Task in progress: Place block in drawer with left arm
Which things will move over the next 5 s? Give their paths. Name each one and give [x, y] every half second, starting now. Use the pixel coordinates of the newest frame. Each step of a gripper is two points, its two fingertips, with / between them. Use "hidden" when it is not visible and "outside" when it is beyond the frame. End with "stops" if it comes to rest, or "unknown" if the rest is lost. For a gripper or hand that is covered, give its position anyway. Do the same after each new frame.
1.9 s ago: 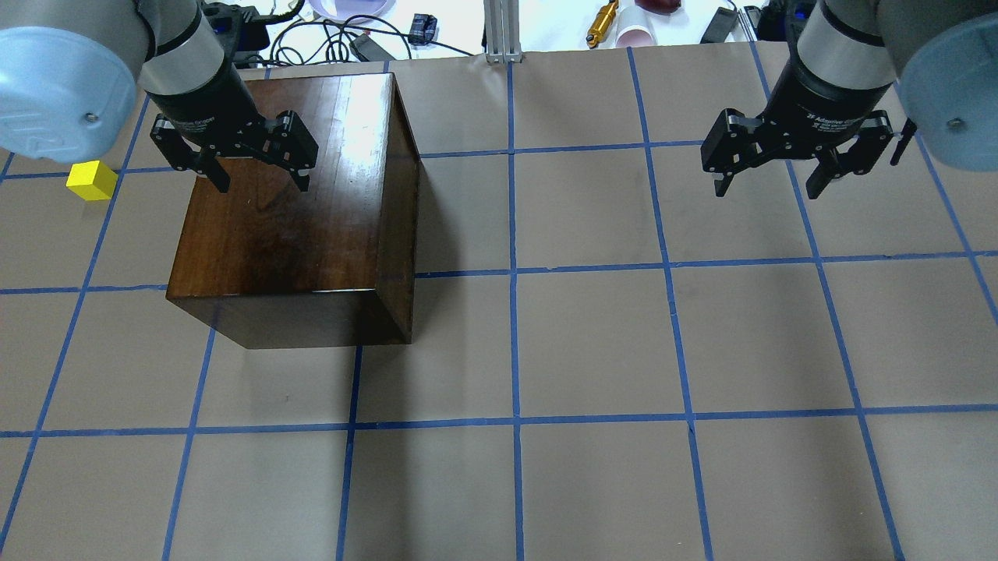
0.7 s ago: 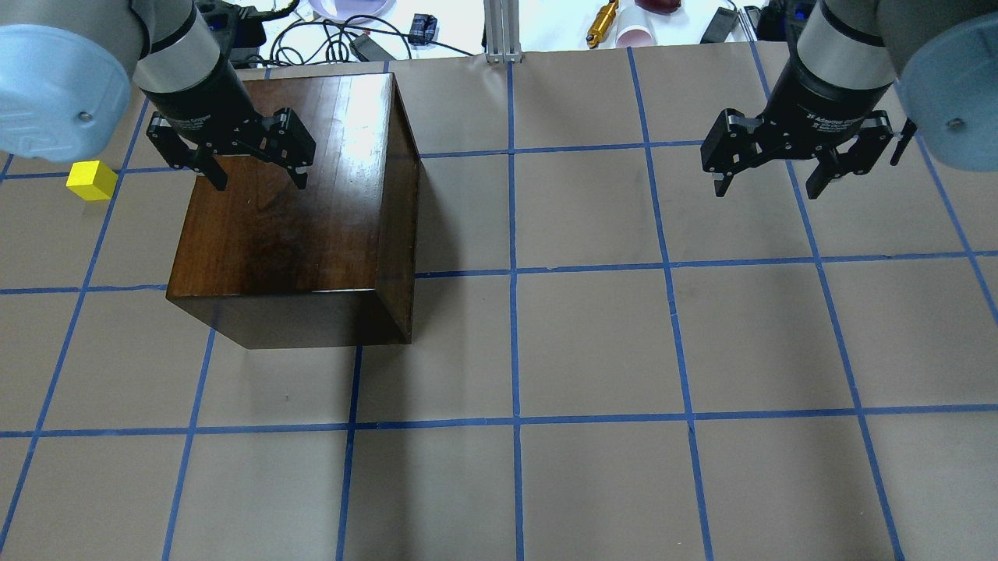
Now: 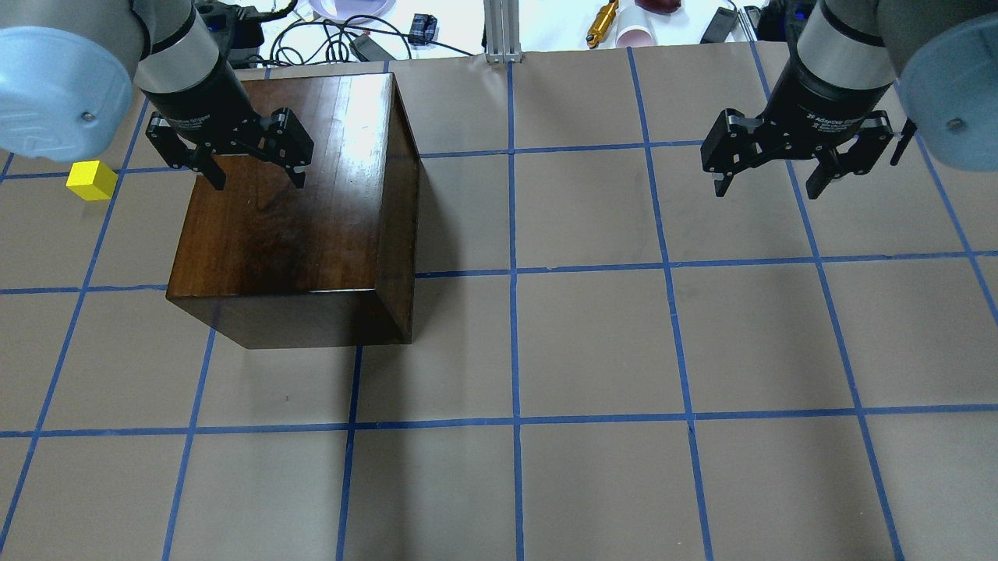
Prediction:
robot's left gripper: [225, 182]/[298, 180] [194, 173]/[267, 169] [108, 168]/[176, 165] [69, 168]/[129, 165] [103, 182]/[153, 176] [133, 194]/[177, 188] [156, 200]/[196, 191] [165, 207]/[204, 198] stops

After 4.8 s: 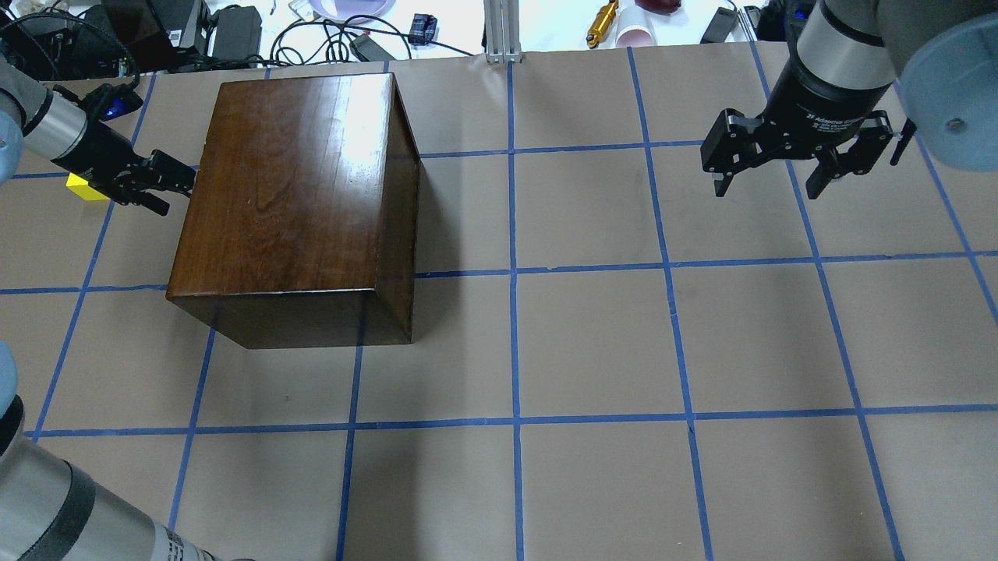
wooden drawer with dark front: hidden hidden [268, 204] [261, 204] [248, 205] [237, 206] [228, 207] [217, 207] [203, 207] [199, 207] [194, 208]
robot's left gripper: [171, 211]/[209, 202] [166, 207]/[205, 200] [161, 203]/[199, 199] [151, 199]/[189, 198] [140, 198]/[178, 199] [125, 194]/[165, 197] [115, 195]/[153, 199] [103, 196]/[141, 201] [95, 193]/[133, 199] [91, 189]/[128, 197] [84, 191]/[122, 199]

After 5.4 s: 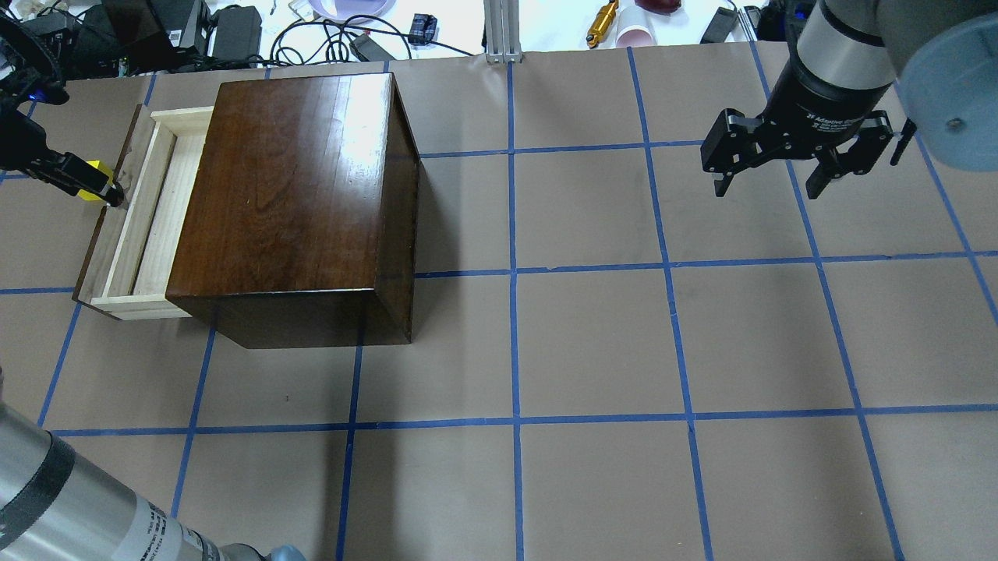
yellow block: [92, 181] [92, 181] [92, 181] [92, 181] [92, 181] [92, 181] [92, 181] [91, 181] [87, 181] [57, 158] [28, 134]
robot's left gripper: [79, 192]/[117, 201] [70, 186]/[109, 195] [37, 168]/[80, 178] outside/[46, 167] [9, 167]/[57, 169] [33, 176]/[79, 174] [55, 175]/[99, 171] [65, 178]/[108, 175] [76, 178]/[105, 175] [59, 163]/[84, 161] [12, 129]/[41, 126]

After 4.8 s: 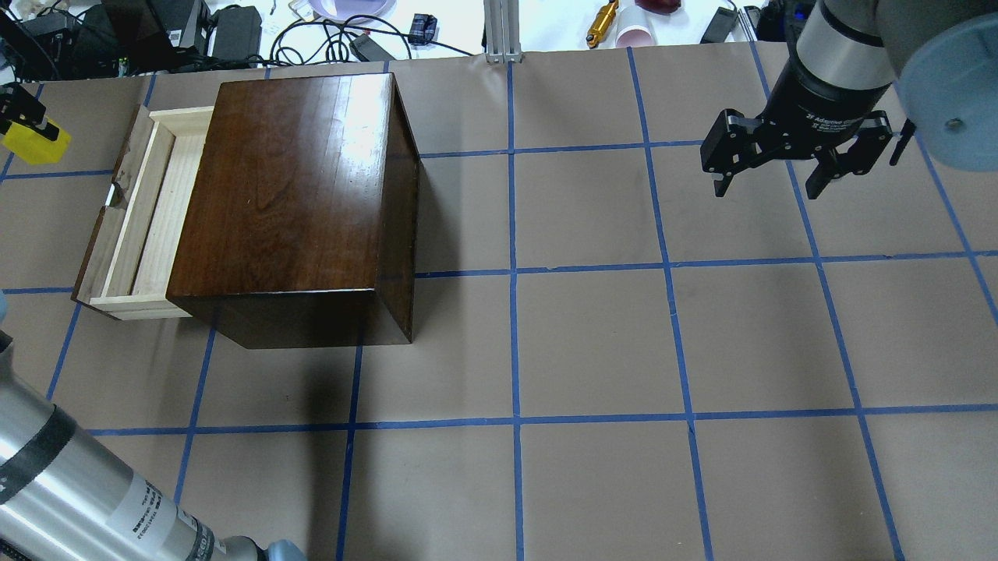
yellow block: [36, 142] [29, 120] [113, 125] [142, 158] [169, 187] [172, 190] stops
robot's left gripper: [28, 139]/[55, 136] [3, 108]/[37, 103] [100, 124]/[133, 116] [142, 165]/[173, 158] [164, 188]/[193, 181] [148, 187]/[196, 176] [130, 178]/[184, 166] [94, 141]/[155, 131] [150, 123]/[219, 113] [204, 149]/[277, 141] [237, 178]/[311, 175]

